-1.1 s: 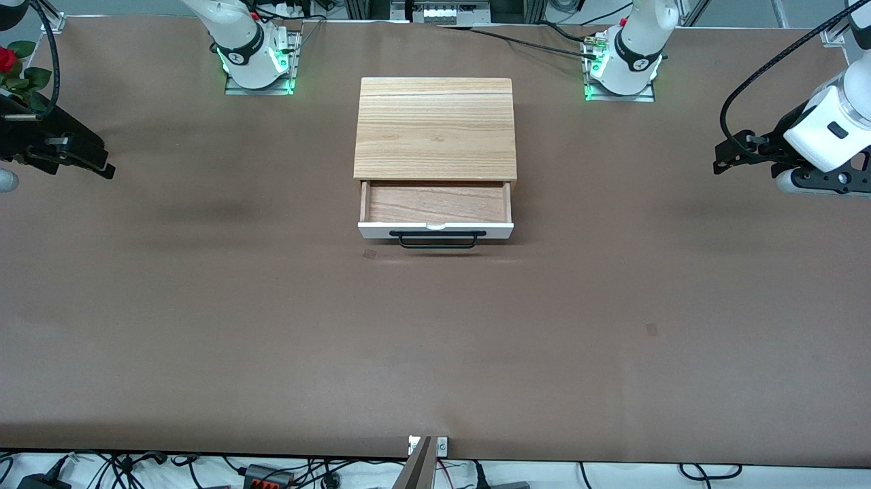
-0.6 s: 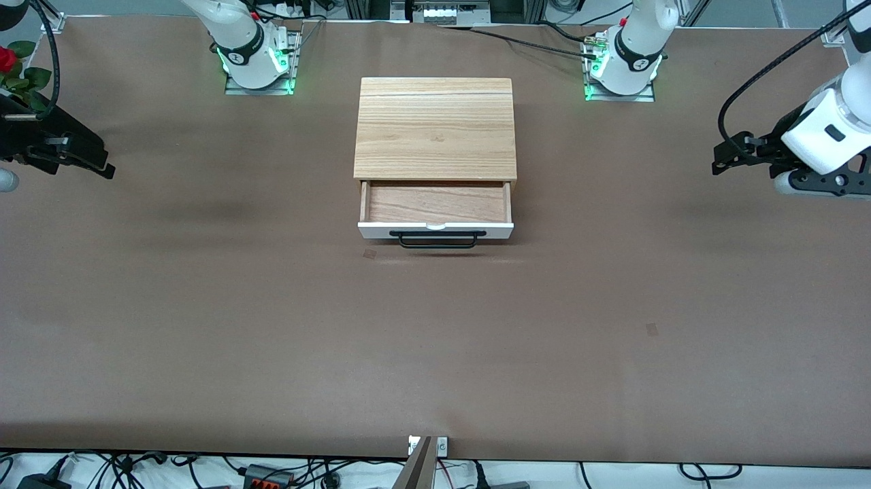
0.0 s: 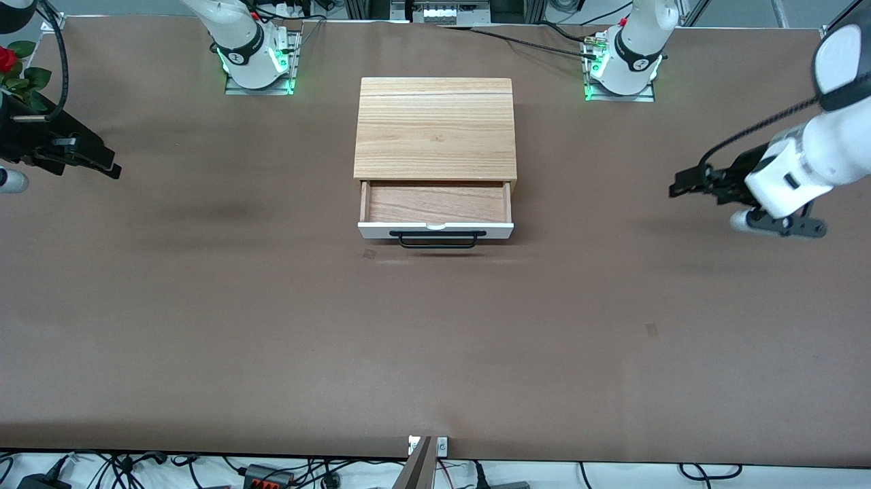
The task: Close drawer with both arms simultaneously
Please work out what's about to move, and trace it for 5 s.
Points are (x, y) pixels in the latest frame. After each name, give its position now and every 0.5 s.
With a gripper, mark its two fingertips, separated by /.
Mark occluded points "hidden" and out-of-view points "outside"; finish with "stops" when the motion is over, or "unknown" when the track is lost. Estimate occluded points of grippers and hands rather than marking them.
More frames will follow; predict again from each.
white-fronted wooden drawer: (435, 209) (435, 209) (435, 209) (435, 209) (435, 209) (435, 209) (435, 207) (435, 202) (435, 195) (435, 190) (435, 186)
robot's left gripper: (671, 194)/(714, 201) (603, 228)/(645, 231) (526, 247)/(566, 248) (498, 254)/(537, 255) (492, 253)/(531, 254) (492, 249)/(530, 251) (491, 230)/(530, 233) (486, 221)/(525, 224) (483, 214)/(521, 217) (487, 202)/(525, 205) (488, 191)/(526, 195)
robot's right gripper: (65, 171)/(117, 174) (93, 188)/(142, 191) (212, 223)/(254, 217) (294, 261)/(332, 252) (339, 261)/(375, 252) (351, 256)/(386, 247) (355, 252)/(390, 242) (357, 238)/(391, 228) (356, 230)/(390, 220) (355, 218)/(389, 207) (349, 204)/(381, 193)

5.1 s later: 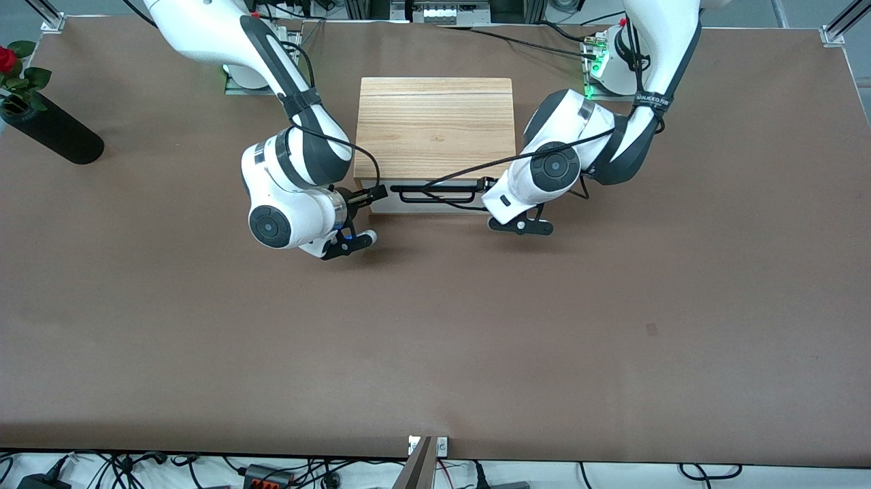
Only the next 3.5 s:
robot's left gripper: (488, 191)/(526, 194) (492, 199)/(530, 201) (515, 224)/(556, 223) (565, 250)/(607, 244) (636, 236)/(683, 232) (721, 201)/(775, 194) (706, 172)/(762, 166) (707, 175)/(762, 170)
robot's right gripper: (348, 204)/(381, 193) (348, 205)/(381, 193) (321, 236)/(356, 224) (227, 238)/(271, 227) (111, 191)/(169, 185) (59, 166)/(114, 163) (78, 157)/(131, 154) (70, 150)/(124, 148)

